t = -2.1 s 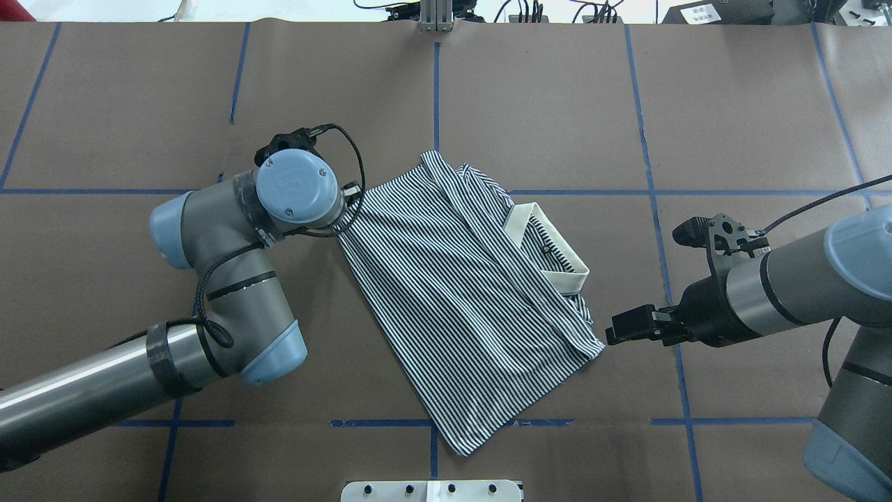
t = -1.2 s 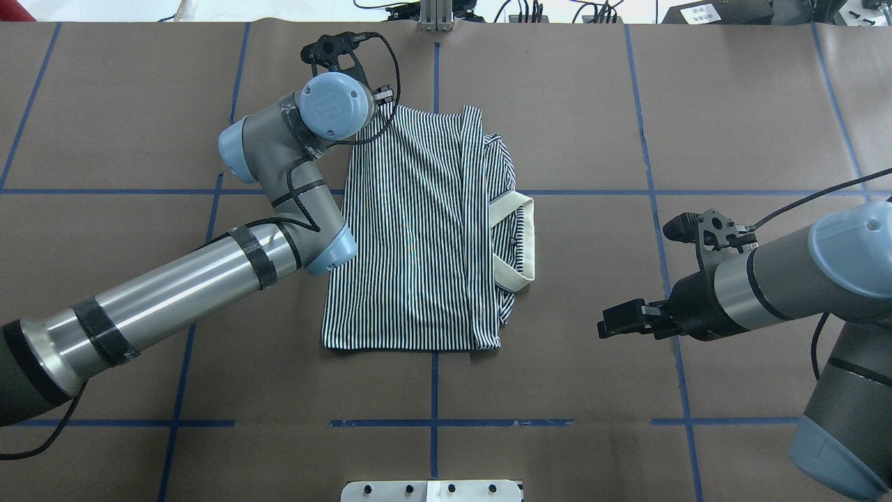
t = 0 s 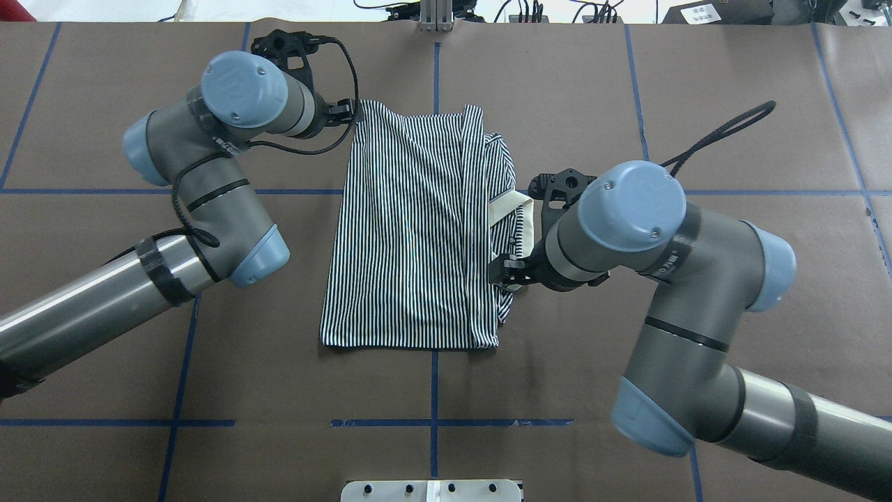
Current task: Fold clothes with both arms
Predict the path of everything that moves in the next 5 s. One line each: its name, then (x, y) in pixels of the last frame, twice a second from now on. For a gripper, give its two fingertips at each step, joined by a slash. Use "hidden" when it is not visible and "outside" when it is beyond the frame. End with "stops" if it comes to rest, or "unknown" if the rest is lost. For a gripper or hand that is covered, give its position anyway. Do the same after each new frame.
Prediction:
robot's left gripper: (300, 127)/(350, 120) (272, 161)/(325, 155) (267, 167)/(321, 160) (268, 167)/(321, 161) (269, 167)/(323, 161) (274, 173)/(327, 166) stops
robot's right gripper: (504, 283)/(560, 284) (462, 284)/(515, 284) (460, 308)/(512, 307) (470, 319)/(522, 317) (491, 311)/(543, 310) (546, 309)/(600, 306) (545, 280)/(600, 272) (473, 232)/(524, 222) (463, 216)/(510, 204) (472, 220)/(519, 207) (485, 219)/(532, 206)

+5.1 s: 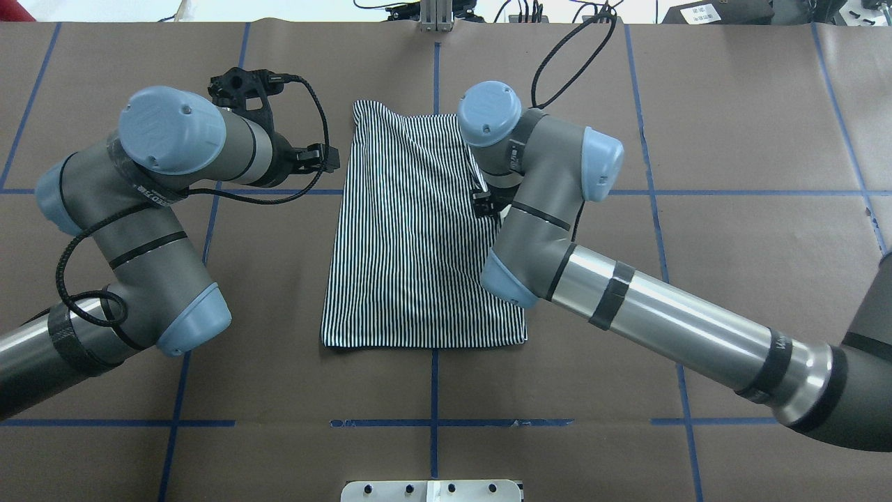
robot's left gripper: (275, 173)/(328, 166) (279, 172)/(332, 165) (278, 179)/(331, 172) (291, 228)/(341, 209) (297, 233)/(348, 213) (298, 233)/(351, 212) (296, 233)/(349, 213) (296, 271)/(346, 247) (300, 325)/(348, 299) (306, 327)/(351, 303) (311, 327)/(353, 303)
robot's right gripper: (497, 218)/(544, 205) (569, 216)/(617, 201) (546, 189)/(595, 174) (506, 183)/(558, 174) (478, 159)/(524, 147) (498, 150)/(542, 135) (515, 133)/(558, 116) (497, 145)/(544, 134) (491, 195)/(543, 193) (491, 202)/(544, 202) (493, 204)/(547, 203)

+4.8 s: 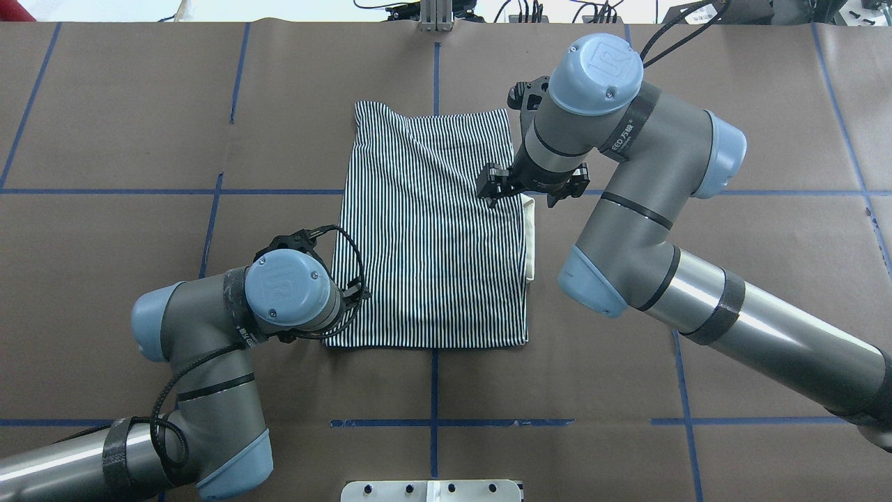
robot's left gripper: (310, 327)/(352, 303) (313, 330)/(355, 307) (321, 330)/(351, 314) (336, 332)/(344, 328) (342, 339)/(343, 338) stops
robot's right gripper: (493, 203)/(546, 202) (494, 204)/(548, 204) (496, 205)/(550, 204) (498, 206)/(552, 205) (499, 209)/(553, 209) (464, 257)/(518, 271) (453, 287)/(498, 318) (455, 299)/(494, 333) (458, 307)/(497, 341) (460, 308)/(497, 341) (466, 314)/(492, 337)

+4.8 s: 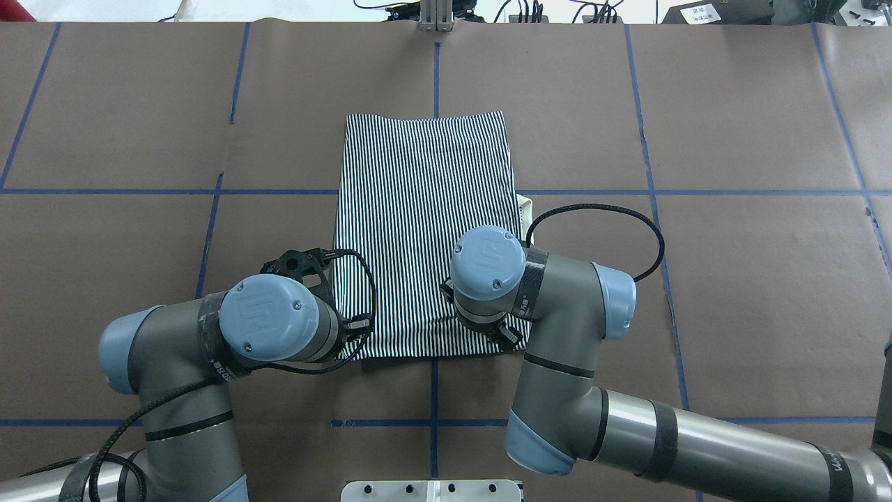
striped shirt with white collar: (432, 238) (432, 240) (429, 258) (427, 275) (425, 286) (423, 271) (422, 255) (421, 244) (418, 228) stops
robot's left gripper: (339, 340)/(340, 340) (339, 340)/(340, 340) (339, 340)/(339, 339) (344, 349)/(345, 349) (351, 405)/(352, 405) (344, 378)/(345, 377) (333, 327)/(334, 326) (336, 270)/(337, 270) (294, 163)/(319, 151) (269, 153)/(318, 133) (232, 146)/(285, 129)
robot's right gripper: (464, 312)/(494, 338) (469, 317)/(487, 333) (473, 324)/(475, 326) (478, 327)/(480, 329) (486, 362)/(489, 364) (481, 332)/(483, 334) (467, 294)/(470, 295) (456, 240)/(459, 241) (452, 152)/(465, 157) (446, 128)/(492, 142) (422, 170)/(473, 175)

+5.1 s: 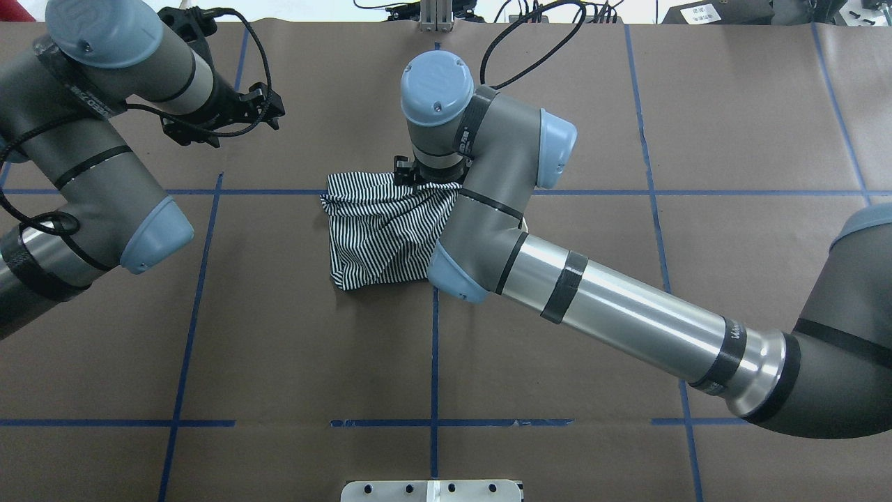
striped shirt with white collar: (417, 224) (417, 224) (419, 217) (420, 207) (421, 204) (421, 204) (421, 204) (421, 204) (421, 203) (415, 201) (413, 199)
robot's left gripper: (219, 141)/(274, 125) (207, 133)/(262, 118) (200, 128)/(256, 113) (196, 127)/(252, 111) (214, 133)/(269, 115) (272, 167)/(320, 146) (307, 186)/(346, 167) (324, 203)/(347, 192) (328, 189)/(329, 189) (310, 159)/(311, 159) (293, 153)/(312, 146)
robot's right gripper: (419, 188)/(470, 187) (435, 207)/(482, 193) (446, 173)/(489, 155) (464, 114)/(506, 93) (466, 92)/(510, 73) (476, 81)/(523, 66) (512, 78)/(561, 67) (521, 79)/(570, 69) (522, 78)/(571, 69) (523, 80)/(573, 70) (539, 89)/(589, 80)

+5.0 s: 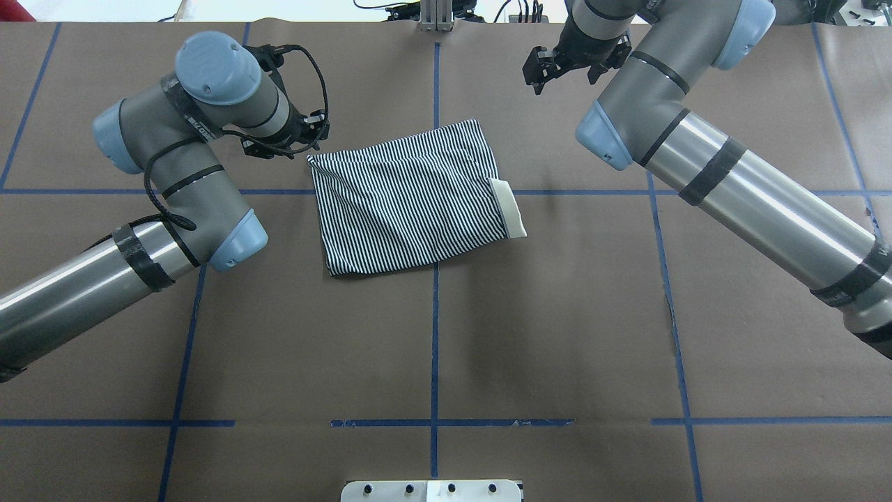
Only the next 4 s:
robot's left gripper: (294, 153)/(312, 147) (210, 119)/(262, 113) (36, 81)/(98, 95) outside outside outside outside outside outside
robot's right gripper: (538, 89)/(588, 80) (617, 96)/(671, 82) (795, 105)/(850, 88) outside outside outside outside outside outside

